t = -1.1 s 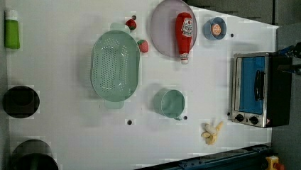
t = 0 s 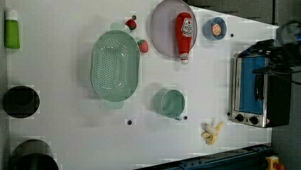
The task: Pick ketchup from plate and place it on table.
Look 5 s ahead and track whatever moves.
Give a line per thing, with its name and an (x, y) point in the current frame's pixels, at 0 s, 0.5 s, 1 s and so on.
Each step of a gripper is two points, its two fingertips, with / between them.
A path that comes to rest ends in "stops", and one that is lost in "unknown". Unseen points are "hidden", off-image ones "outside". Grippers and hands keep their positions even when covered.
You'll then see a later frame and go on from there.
red ketchup bottle: (184, 35) (184, 35) (184, 35) (184, 35) (185, 34) (186, 33) (190, 38) (220, 38) (264, 50) (250, 73) (215, 91)
black robot gripper: (238, 56)/(253, 71) (204, 61)/(220, 69) (195, 46)/(211, 52) (183, 35)/(198, 41) (180, 34)/(194, 39) (177, 34)/(189, 37) (180, 38)/(191, 40) (209, 37)/(219, 40) (251, 46)/(259, 50) (238, 70)/(247, 74) (207, 90)/(217, 93)

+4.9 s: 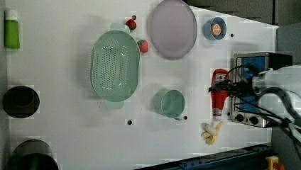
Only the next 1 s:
red ketchup bottle: (219, 91) (204, 93) (197, 94)
black robot gripper: (209, 90)/(219, 93) (200, 89)/(213, 95) (208, 81)/(223, 89)

